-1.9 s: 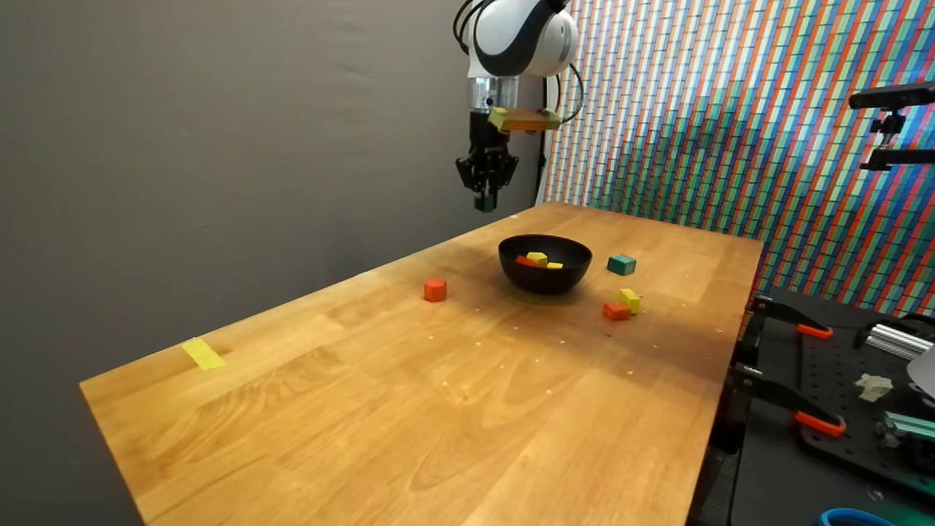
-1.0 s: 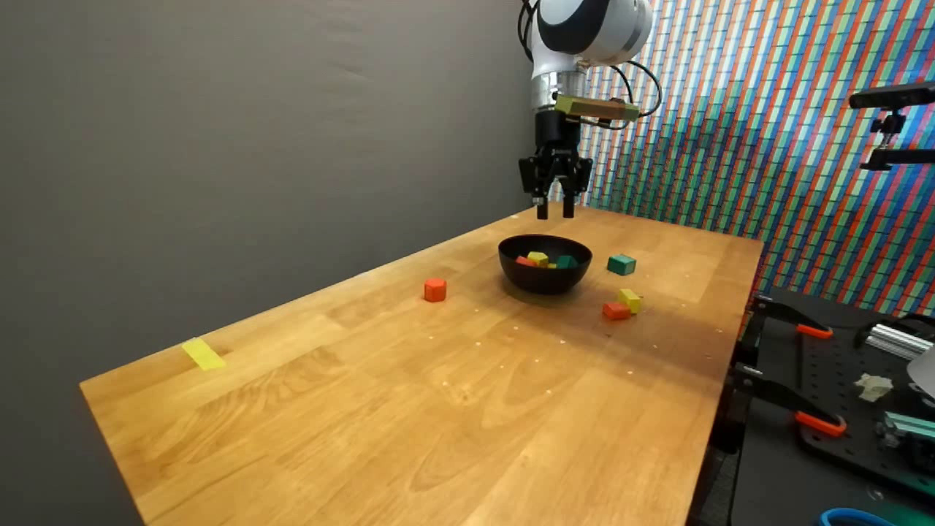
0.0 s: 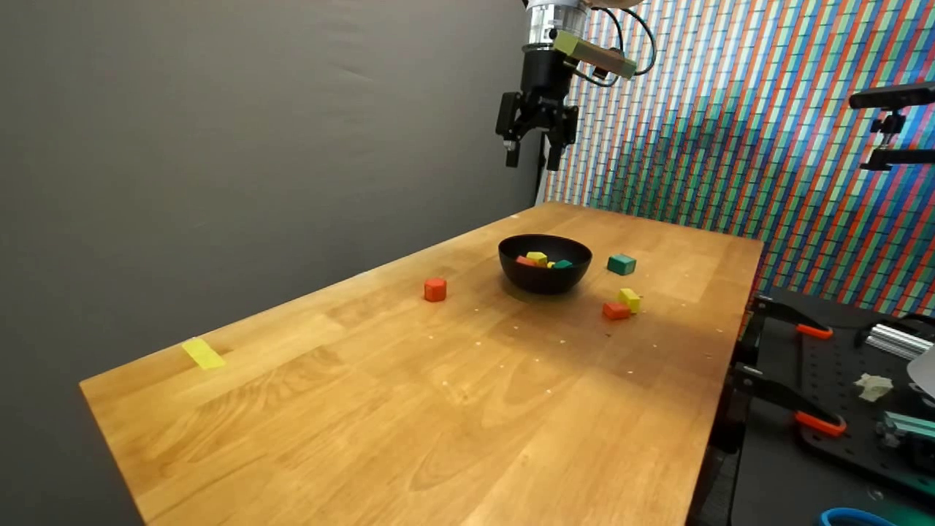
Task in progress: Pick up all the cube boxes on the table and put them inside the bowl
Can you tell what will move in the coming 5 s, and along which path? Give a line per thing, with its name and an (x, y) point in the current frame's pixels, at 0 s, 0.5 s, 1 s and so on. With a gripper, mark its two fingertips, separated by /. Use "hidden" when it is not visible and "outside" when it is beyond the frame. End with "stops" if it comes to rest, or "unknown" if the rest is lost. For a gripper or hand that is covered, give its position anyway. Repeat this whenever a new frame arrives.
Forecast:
orange cube: (435, 291) (435, 291) (435, 291) (435, 291) (436, 290) (438, 289) (452, 280) (505, 253) (544, 232) hidden hidden
gripper: (551, 171)/(514, 169) (522, 199)/(490, 202) (471, 244)/(442, 257) (448, 265)/(420, 284) (442, 274)/(414, 293) (437, 287)/(422, 298) (440, 279)/(428, 287) (494, 228)/(481, 234) (553, 243)/(538, 247) (569, 234)/(534, 237) (583, 175)/(546, 171)

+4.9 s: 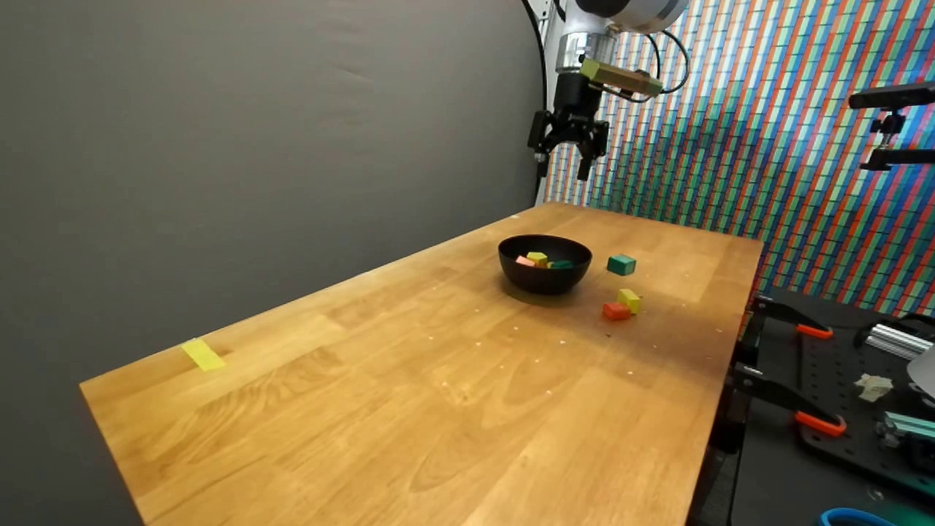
yellow block: hidden hidden hidden hidden hidden hidden (545, 209) (538, 179) (538, 248) hidden hidden
gripper: (581, 180)/(544, 178) (578, 181)/(540, 180) (570, 205)/(534, 207) (565, 227)/(531, 229) (562, 243)/(540, 244) (558, 248)/(537, 250) (551, 207)/(539, 208) (547, 175)/(534, 174) (553, 224)/(535, 226) (553, 199)/(518, 200) (551, 195)/(516, 195)

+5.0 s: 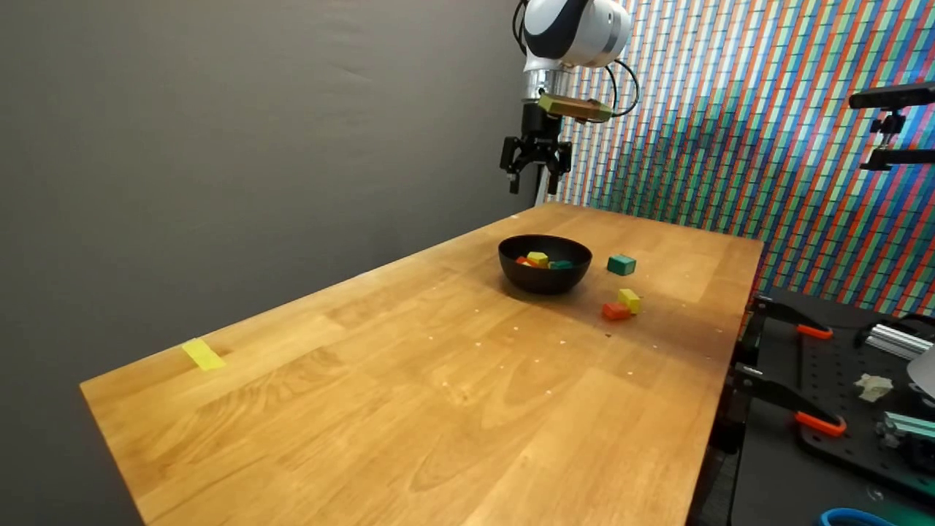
large red block: hidden hidden hidden hidden hidden hidden hidden (534, 189) (545, 228) (554, 259) (554, 259)
gripper: (551, 195)/(516, 195) (540, 220)/(503, 221) (537, 227)/(499, 227) (541, 231)/(503, 232) (541, 250)/(513, 253) (535, 250)/(516, 252) (524, 194)/(504, 194) (548, 197)/(525, 196) (565, 228)/(536, 230) (560, 224)/(518, 226) (563, 229)/(519, 229)

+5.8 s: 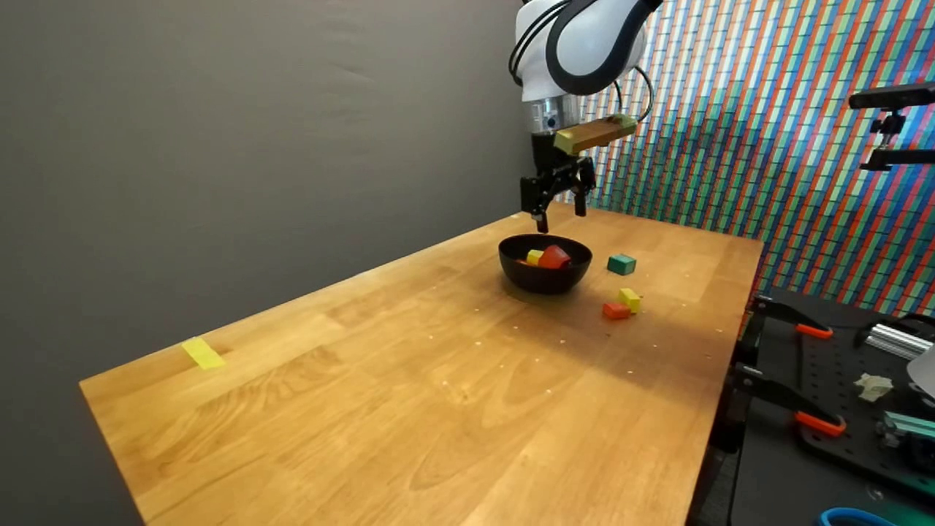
teal green block: (621, 264) (621, 264) (621, 264) (621, 264) (621, 264) (636, 267) (641, 270) (640, 264) (610, 226) (571, 224) (551, 248)
gripper: (579, 216)/(545, 232) (575, 193)/(550, 213) (604, 213)/(576, 233) (614, 236)/(592, 249) (607, 263)/(595, 276) (631, 264)/(620, 279) (643, 269)/(637, 281) (651, 269)/(644, 280) (615, 212)/(603, 223) (573, 231)/(557, 240) (553, 229)/(527, 243)

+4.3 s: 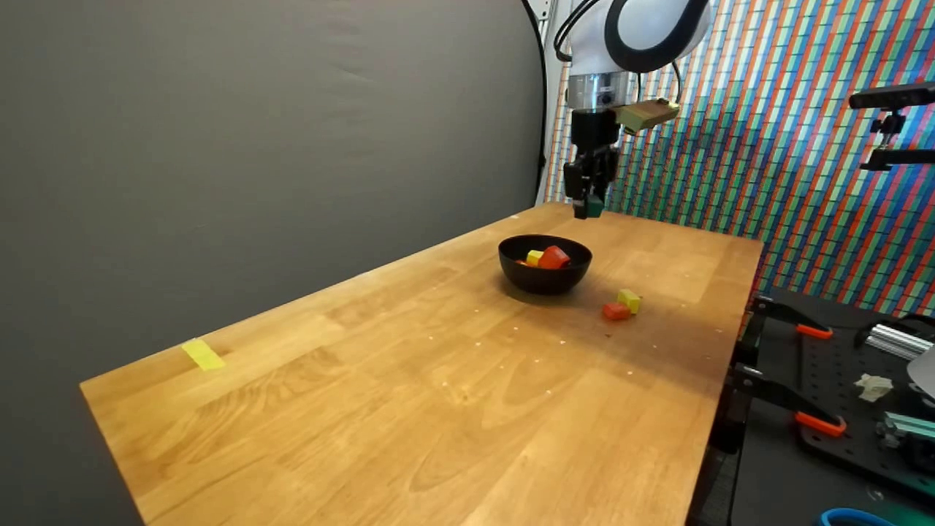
teal green block: (589, 207) (550, 243) (554, 250) stops
yellow block: (628, 301) (628, 301) (628, 301) (628, 301) (628, 301) (626, 302) (615, 292) (594, 231) (549, 217) (516, 237) (513, 251)
gripper: (596, 209)/(581, 218) (556, 241)/(535, 253) (571, 217)/(546, 232) (640, 233)/(622, 255) (637, 288)/(619, 305) (625, 308)/(615, 313) (613, 297)/(606, 300) (587, 230)/(578, 232) (557, 227)/(548, 229) (521, 211)/(502, 218) (550, 204)/(518, 224)

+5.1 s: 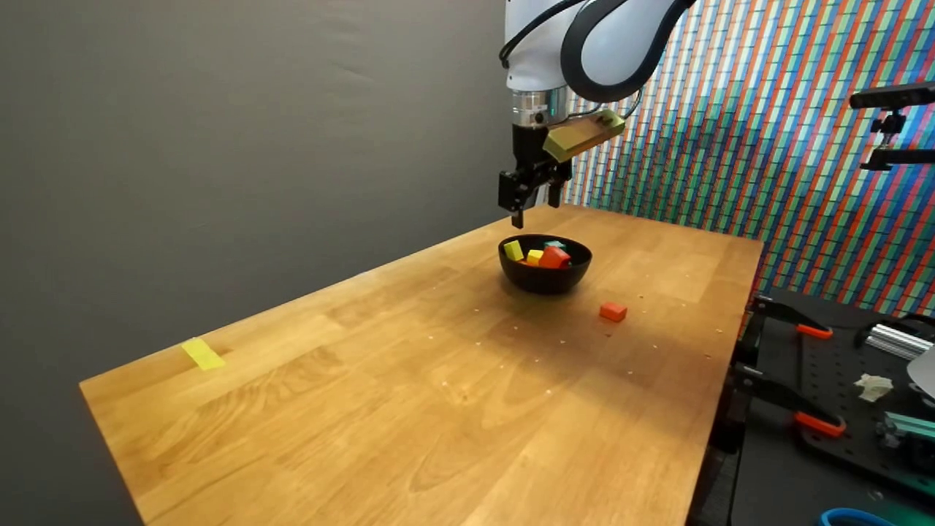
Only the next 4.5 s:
gripper: (551, 206)/(518, 226) (573, 222)/(538, 240) (618, 224)/(581, 240) (622, 235)/(602, 263) (611, 241)/(594, 268) (599, 267)/(589, 289) (621, 300)/(614, 326) (616, 302)/(605, 328) (611, 295)/(598, 317) (607, 310)/(601, 318)

